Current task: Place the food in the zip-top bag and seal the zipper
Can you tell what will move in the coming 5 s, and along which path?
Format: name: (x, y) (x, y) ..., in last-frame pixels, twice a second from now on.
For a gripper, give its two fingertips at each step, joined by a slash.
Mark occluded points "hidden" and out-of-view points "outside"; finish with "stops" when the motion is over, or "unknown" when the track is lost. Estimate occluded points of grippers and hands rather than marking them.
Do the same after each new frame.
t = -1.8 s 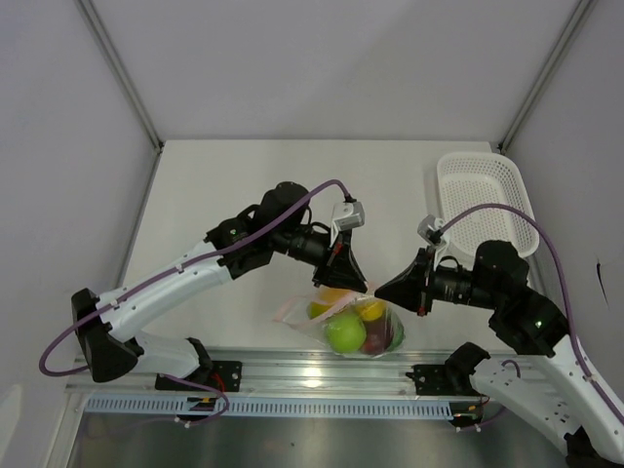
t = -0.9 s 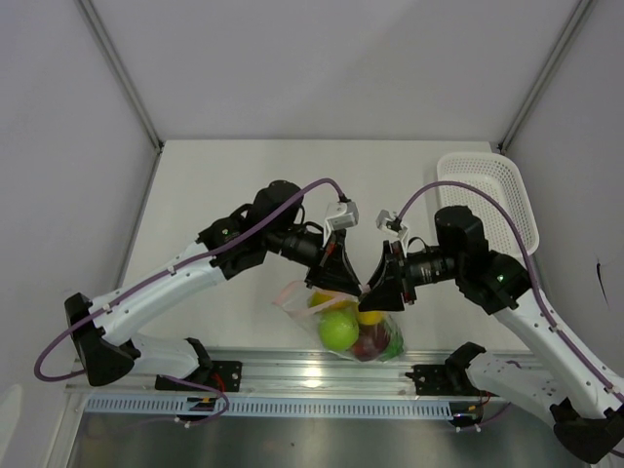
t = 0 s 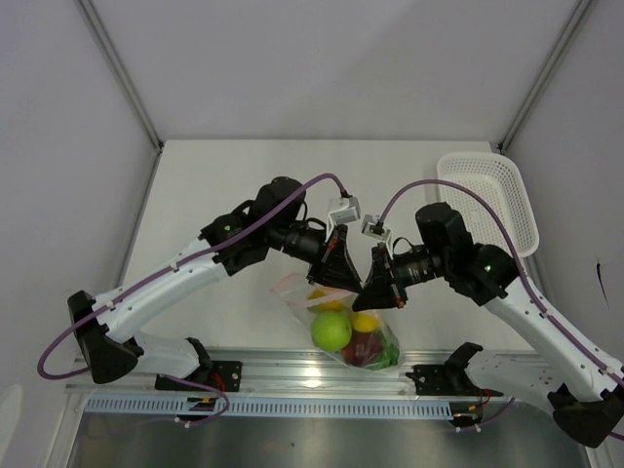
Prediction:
clear zip-top bag with pink zipper: (343, 324) (350, 325) (357, 327) (357, 329) (355, 330) (353, 331) (350, 329) (349, 328) (350, 327) (351, 325) (355, 323)
green apple: (331, 331) (340, 334) (350, 337) (350, 337) (342, 340) (340, 340) (340, 341) (341, 340) (342, 338) (344, 336) (347, 331)
dark red apple: (363, 346) (373, 343) (384, 341) (383, 342) (376, 350) (372, 353) (373, 351) (373, 350) (374, 347) (376, 345) (377, 342)
orange-green mango: (328, 300) (331, 304) (335, 311) (335, 313) (332, 312) (333, 312) (332, 311) (331, 310) (331, 310) (333, 308) (336, 303)
green and white lettuce: (378, 353) (389, 346) (401, 342) (399, 344) (395, 353) (390, 358) (389, 355) (389, 353) (389, 352) stops
robot's right gripper: (352, 307)/(352, 307) (362, 299)/(362, 299) (361, 299)/(361, 299) (362, 311)/(361, 302) (353, 309)/(353, 309) (356, 309)/(356, 309) (357, 310)/(357, 310) (355, 306)/(355, 306) (354, 305)/(354, 305) (357, 300)/(357, 300) (368, 287)/(368, 287)

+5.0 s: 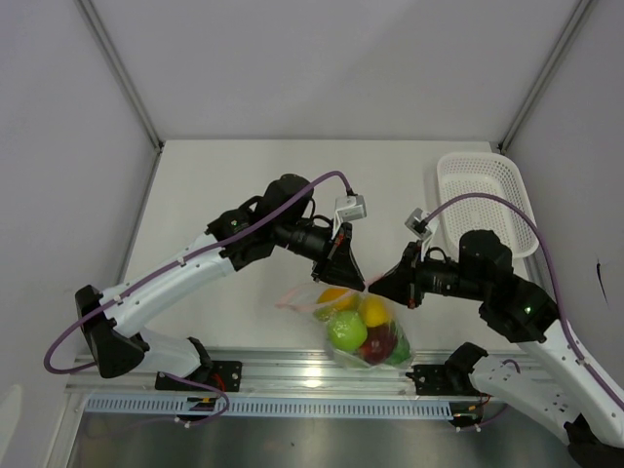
clear zip-top bag with pink zipper: (355, 323) (351, 322) (336, 320) (340, 319) (339, 313) (331, 304) (330, 317) (333, 319) (341, 311) (348, 303) (347, 298)
green apple: (347, 331) (346, 330) (338, 331) (333, 326) (338, 319) (336, 314) (332, 325) (327, 326) (336, 321) (354, 316) (349, 304)
dark red apple: (377, 342) (375, 337) (364, 334) (360, 340) (360, 331) (355, 316) (352, 331) (348, 341) (355, 333) (370, 319) (364, 317)
yellow lemon: (374, 311) (370, 309) (358, 307) (364, 312) (362, 304) (354, 293) (351, 303) (354, 312) (363, 308) (372, 297) (369, 292)
orange-green mango: (336, 302) (331, 304) (319, 306) (326, 298) (326, 294) (320, 287) (316, 298) (318, 297) (327, 289) (338, 285) (337, 275)
green and white lettuce: (385, 350) (376, 347) (356, 343) (365, 349) (354, 343) (337, 324) (334, 338) (339, 350) (344, 341) (349, 327) (348, 328)
white cauliflower with green leaves: hidden hidden hidden hidden hidden (313, 313) (308, 323) (310, 324) (318, 317) (329, 311) (327, 307)
robot's left gripper: (365, 287)/(365, 288) (351, 286)/(351, 286) (352, 287)/(352, 288) (353, 289)/(353, 290) (352, 278)/(353, 278) (334, 277)/(334, 278) (329, 289)/(329, 290) (338, 284)/(338, 285) (339, 279)/(339, 280) (315, 281)/(315, 282) (291, 273)/(291, 273)
robot's right gripper: (369, 285)/(369, 285) (374, 280)/(374, 280) (355, 296)/(357, 287) (351, 301)/(351, 301) (366, 279)/(366, 279) (377, 274)/(377, 274) (355, 288)/(359, 276) (338, 298)/(338, 297) (352, 287)/(352, 287) (367, 285)/(367, 285) (361, 282)/(361, 282)

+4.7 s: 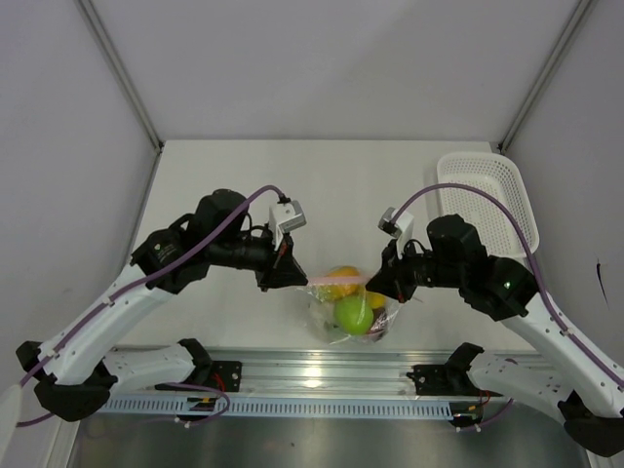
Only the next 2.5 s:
clear zip-top bag with pink zipper: (349, 303) (346, 295) (345, 285) (368, 250) (372, 243) (373, 241)
green apple: (354, 315) (346, 299) (343, 279) (375, 229) (378, 220) (379, 217)
dark red apple: (370, 319) (362, 316) (357, 309) (382, 261) (388, 249) (390, 245)
yellow lemon: (372, 297) (367, 290) (365, 281) (390, 247) hidden hidden
orange-green mango: (339, 284) (336, 272) (337, 258) (358, 226) (357, 222) (357, 221)
green and white lettuce: (349, 327) (348, 329) (346, 328) (361, 287) (368, 277) (371, 274)
white cauliflower with green leaves: (329, 311) (327, 305) (326, 295) (349, 252) (352, 246) (353, 244)
robot's left gripper: (306, 278)/(306, 279) (288, 270)/(292, 276) (255, 217)/(283, 243) (276, 246)/(296, 273) (278, 260)/(294, 287) (284, 275)/(302, 295)
robot's right gripper: (368, 285)/(368, 285) (361, 281)/(361, 281) (361, 245)/(361, 245) (389, 205)/(389, 205) (380, 174)/(413, 173) (400, 226)/(437, 231)

